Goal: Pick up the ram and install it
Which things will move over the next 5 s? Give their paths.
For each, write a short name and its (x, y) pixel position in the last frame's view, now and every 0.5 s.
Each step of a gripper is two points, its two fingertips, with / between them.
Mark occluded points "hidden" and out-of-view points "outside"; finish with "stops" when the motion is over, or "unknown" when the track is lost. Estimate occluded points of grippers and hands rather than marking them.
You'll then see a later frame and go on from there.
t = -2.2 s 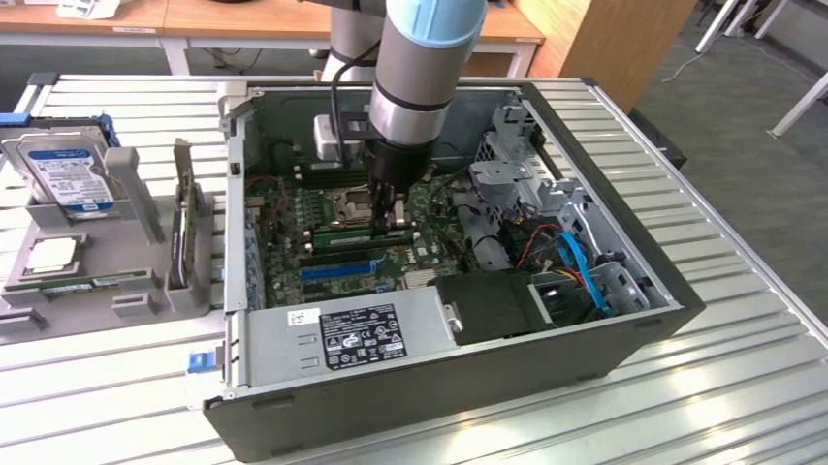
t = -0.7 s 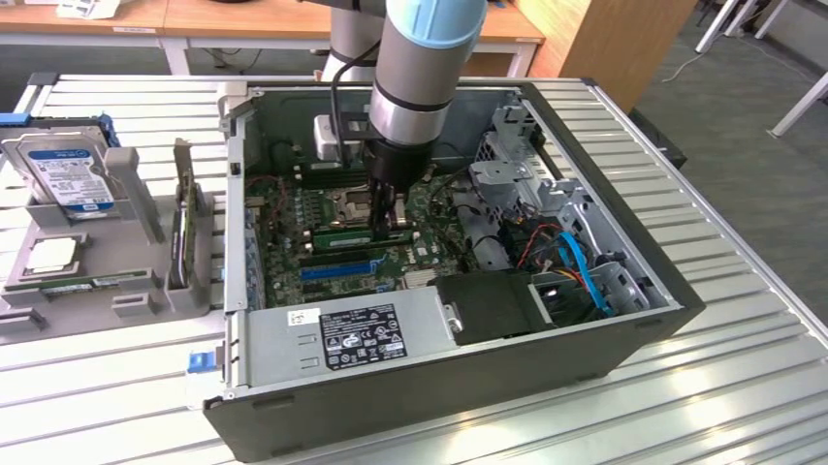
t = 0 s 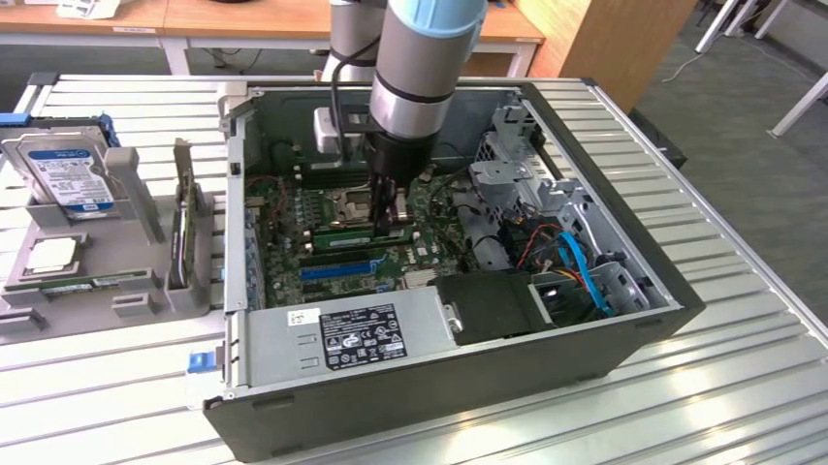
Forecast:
black robot gripper: (382, 235)/(379, 225) (382, 228)/(380, 217) (383, 220)/(381, 210) (384, 211)/(381, 201) (386, 203)/(383, 192) (387, 195)/(384, 185) (388, 188)/(385, 178) (388, 182)/(386, 171) (389, 179)/(386, 168) stops

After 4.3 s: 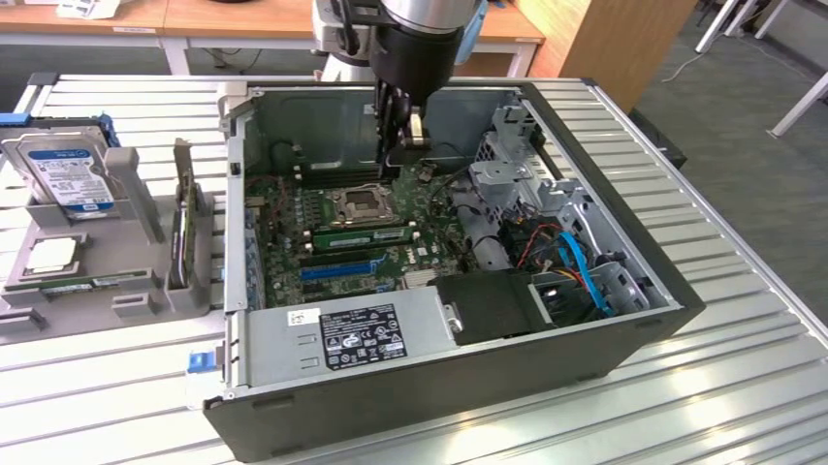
black robot gripper: (389, 177)/(387, 167) (389, 175)/(387, 167) (389, 174)/(387, 168) (388, 172)/(387, 169) (388, 172)/(387, 169) (391, 172)/(390, 169) (399, 171)/(398, 168) (407, 171)/(406, 168) (414, 171)/(413, 168) (423, 171)/(421, 168) (424, 171)/(422, 168)

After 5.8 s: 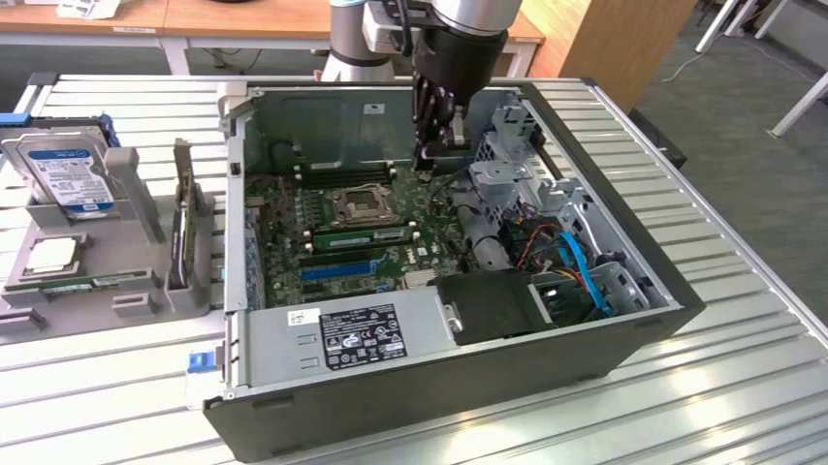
black robot gripper: (423, 171)/(422, 168) (423, 174)/(422, 172) (422, 178)/(421, 176) (421, 183)/(420, 180) (420, 188)/(418, 185) (419, 192)/(417, 189) (418, 196)/(417, 194) (417, 201)/(416, 198) (416, 204)/(415, 201) stops

